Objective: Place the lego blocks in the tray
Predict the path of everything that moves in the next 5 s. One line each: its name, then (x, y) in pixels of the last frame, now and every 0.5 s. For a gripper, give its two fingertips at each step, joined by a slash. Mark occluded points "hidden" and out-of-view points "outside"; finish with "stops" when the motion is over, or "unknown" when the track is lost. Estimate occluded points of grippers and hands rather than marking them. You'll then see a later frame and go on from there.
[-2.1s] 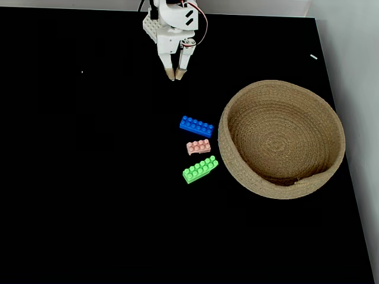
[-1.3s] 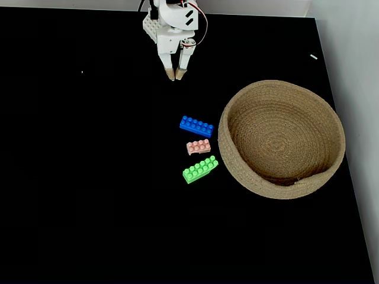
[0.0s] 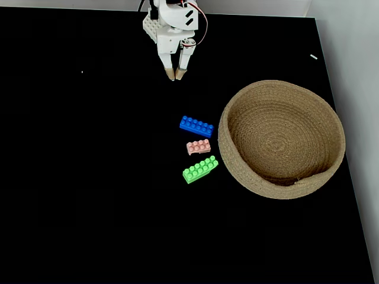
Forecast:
white robot gripper: (173, 80)/(178, 79) (173, 80)/(178, 79) (173, 80)/(178, 79) (173, 81)/(182, 80) (174, 85)/(193, 89) (164, 89)/(172, 108) (174, 95)/(173, 113) (176, 104)/(173, 124) (182, 111)/(179, 129) (191, 116)/(187, 130) (199, 120)/(195, 132)

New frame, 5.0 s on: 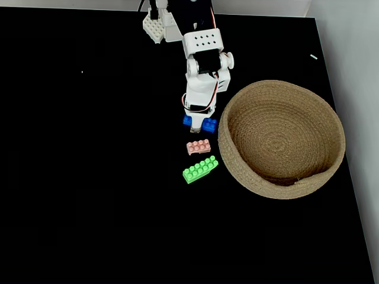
blue lego block: (200, 124) (205, 109) (211, 95) (280, 133) (306, 164) stops
pink lego block: (198, 147) (198, 147) (198, 147) (198, 147) (198, 147) (198, 147) (198, 147) (198, 146) (199, 146) (199, 147) (208, 133)
white robot gripper: (199, 120)/(195, 132) (201, 106)/(205, 117) (203, 93)/(216, 102) (264, 125)/(295, 116) (251, 134)/(292, 128) (201, 133)/(226, 150) (191, 133)/(201, 152) (190, 136)/(194, 155) (194, 140)/(197, 157) (196, 142)/(199, 157) (203, 132)/(210, 143)

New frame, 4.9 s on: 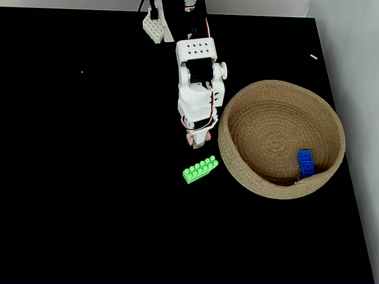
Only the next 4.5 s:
pink lego block: (198, 137) (245, 118) (301, 149) stops
green lego block: (200, 169) (200, 169) (200, 169) (200, 169) (200, 169) (200, 169) (203, 161) (264, 123) (285, 147) (288, 149)
white robot gripper: (195, 135)/(199, 148) (237, 118)/(254, 124) (280, 126)/(327, 122) (187, 142)/(210, 163) (192, 154)/(213, 179) (192, 160)/(207, 179) (198, 156)/(210, 170) (256, 121)/(275, 127) (275, 111)/(312, 106) (179, 96)/(185, 95)

